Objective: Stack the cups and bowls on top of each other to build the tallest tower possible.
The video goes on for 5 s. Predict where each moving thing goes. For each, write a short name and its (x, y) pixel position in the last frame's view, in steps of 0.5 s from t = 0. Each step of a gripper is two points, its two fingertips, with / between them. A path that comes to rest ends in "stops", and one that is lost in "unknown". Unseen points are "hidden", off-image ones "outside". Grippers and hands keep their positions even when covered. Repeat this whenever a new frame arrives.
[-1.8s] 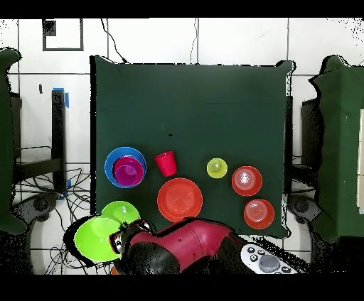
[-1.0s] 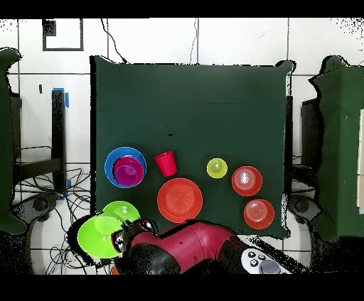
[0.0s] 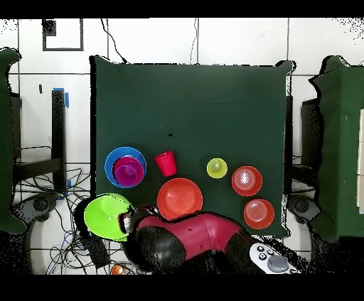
lime green bowl: (108, 218) (112, 209) (122, 203) (126, 200) (121, 198) (116, 202) (115, 203) (119, 205) (122, 202) stops
gripper: (132, 208)/(132, 208) (135, 200)/(135, 200) (144, 195)/(144, 195) (150, 194)/(150, 194) (145, 191)/(145, 191) (140, 194)/(140, 194) (139, 197)/(139, 197) (140, 199)/(140, 199) (142, 196)/(142, 196) stops

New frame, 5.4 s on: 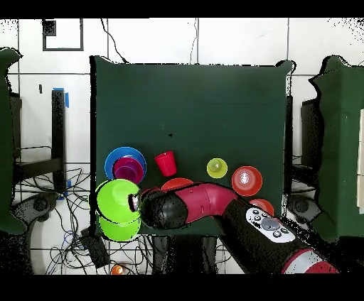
lime green bowl: (119, 201) (122, 199) (124, 197) (123, 190) (122, 186) stops
gripper: (141, 194)/(141, 194) (143, 190)/(143, 190) (144, 187)/(144, 187) (145, 183)/(145, 183) stops

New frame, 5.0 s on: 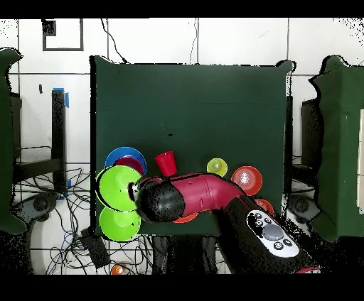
lime green bowl: (121, 188) (121, 188) (120, 189) (125, 190) (128, 191) (128, 191) (124, 192) (118, 194) (118, 194) (119, 193) (120, 192)
gripper: (144, 182)/(144, 182) (143, 182)/(143, 182) (142, 184)/(142, 184) (145, 185)/(145, 185) (150, 186)/(150, 186) (150, 186)/(150, 186) (145, 187)/(145, 187) (140, 188)/(140, 188) stops

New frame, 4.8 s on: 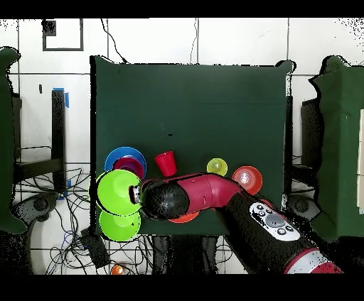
lime green bowl: (120, 192) (120, 192) (120, 192) (120, 192) (120, 190) (121, 189) (121, 186) (123, 190) (126, 193) (130, 194) (130, 194)
gripper: (142, 187)/(142, 187) (142, 187)/(142, 187) (142, 187)/(142, 187) (142, 187)/(142, 187) (142, 185)/(142, 185) (142, 184)/(142, 184) (143, 181)/(143, 181) (144, 179)/(144, 179) (138, 180)/(150, 178) stops

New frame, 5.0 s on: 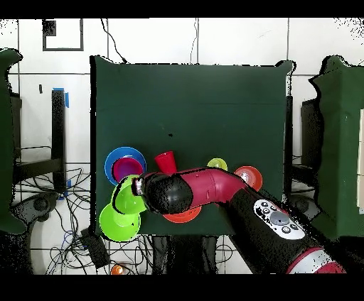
lime green bowl: (130, 194) (123, 190) (121, 186) (115, 185) (119, 191) (123, 193) (119, 183) (111, 178) (110, 172) (111, 175) (113, 176)
small magenta bowl: (127, 172) (123, 175) (121, 171) (123, 168) stops
translucent purple cup: (128, 173) (122, 176) (119, 173) (121, 171) (121, 170) (121, 170) (121, 170) (121, 167) hidden hidden hidden
gripper: (138, 180)/(150, 177) (144, 178)/(144, 178) (143, 179)/(143, 179) (137, 179)/(137, 179) (125, 178)/(137, 175) (126, 174)/(138, 171) (128, 172)/(137, 170) (133, 170)/(133, 170) (134, 170)/(134, 170) (134, 170)/(134, 170) (137, 171)/(137, 171)

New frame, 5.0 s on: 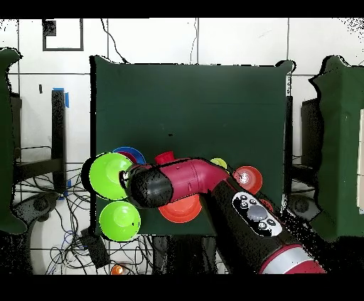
lime green bowl: (113, 176) (115, 176) (116, 175) (123, 184) (128, 189) (129, 189) (125, 182) (163, 148) (204, 124) (223, 135) (229, 147)
translucent purple cup: hidden hidden hidden (122, 169) (122, 169) (122, 169) (122, 166) (125, 162) stops
red cup: (166, 164) (166, 164) (166, 164) (166, 164) (166, 164) (166, 164) (166, 164) (173, 166) (183, 167) (188, 167) hidden
gripper: (136, 171)/(136, 171) (139, 170)/(139, 170) (139, 170)/(139, 170) (133, 172)/(146, 169) (134, 171)/(146, 169) (135, 171)/(147, 168) (137, 172)/(149, 170) (150, 184)/(165, 184) (150, 183)/(165, 183) (150, 182)/(165, 181) (147, 181)/(161, 180)

